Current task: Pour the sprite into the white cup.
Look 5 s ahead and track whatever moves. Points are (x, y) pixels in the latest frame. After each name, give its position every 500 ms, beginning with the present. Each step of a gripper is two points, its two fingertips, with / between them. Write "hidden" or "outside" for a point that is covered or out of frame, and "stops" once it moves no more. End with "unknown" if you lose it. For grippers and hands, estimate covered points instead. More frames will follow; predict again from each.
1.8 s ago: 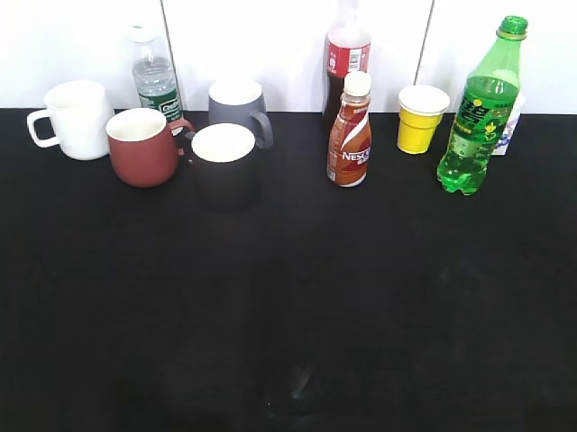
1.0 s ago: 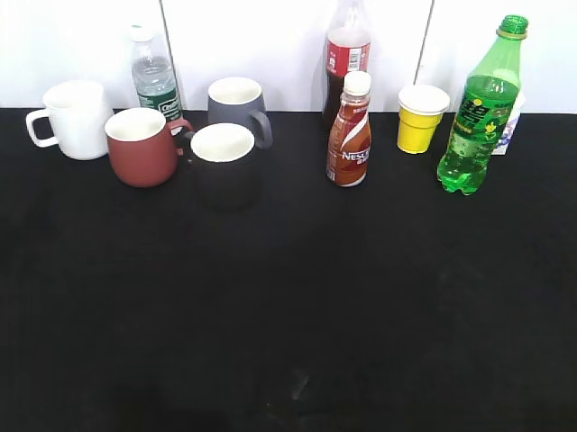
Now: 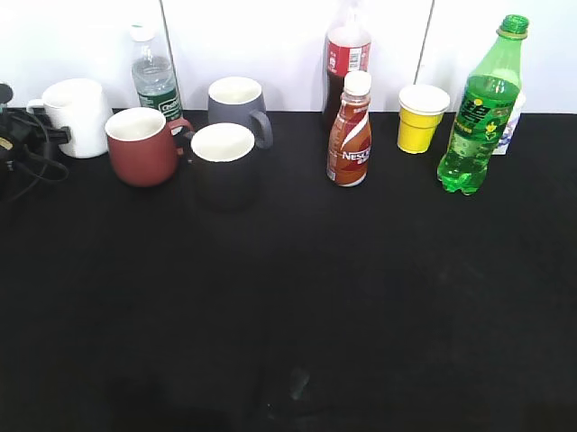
white mug: (75, 118) (75, 118) (79, 108) (29, 70) (124, 135) (137, 158) (138, 157) (141, 161) (146, 169) stops
green Sprite bottle: (482, 108) (482, 108) (482, 108) (482, 108) (482, 108) (483, 107) (478, 108) (393, 78) (259, 49) (230, 72) (234, 69)
robot's left gripper: (21, 119)/(47, 117) (20, 111)/(45, 112) (46, 101)/(49, 101) outside (83, 100)/(87, 101) (99, 127)/(102, 128) (100, 123)/(103, 124) (104, 123)/(107, 125) (111, 128)/(115, 130) stops
robot's right gripper: outside outside outside outside outside (469, 177)/(522, 177) (439, 135)/(479, 134) (426, 99)/(457, 88) (257, 81)/(276, 47) (271, 68)/(277, 29) (278, 49)/(281, 10)

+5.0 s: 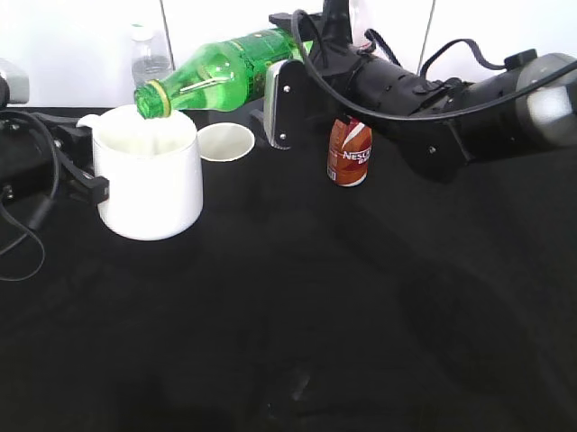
white mug: (145, 172) (144, 170) (143, 170) (142, 158) (75, 117) (23, 88) (78, 121) stops
green Sprite bottle: (234, 69) (231, 61) (231, 59) (230, 49) (264, 31) (298, 18) (301, 25) (350, 33) (529, 63) (508, 82) (488, 102)
robot's left gripper: (111, 128)/(114, 129) (109, 127)/(113, 128) (108, 126)/(112, 128) (108, 126)/(111, 128) (45, 70)/(49, 71) outside (38, 109)/(50, 108) outside/(12, 121) (78, 121)/(102, 125) (82, 125)/(106, 128) (10, 239)/(54, 242)
robot's right gripper: (278, 49)/(281, 10) (278, 34)/outside (278, 33)/outside (278, 32)/outside (265, 24)/(294, 0) (268, 55)/(298, 42) (269, 58)/(299, 44) (287, 46)/(318, 33) (476, 113)/(506, 112) (442, 137)/(482, 135) (507, 219)/(560, 218)

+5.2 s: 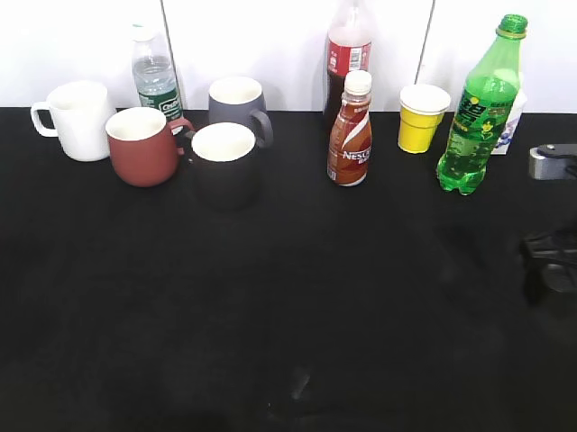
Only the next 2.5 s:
robot's right gripper: (529, 289)/outside outside stops

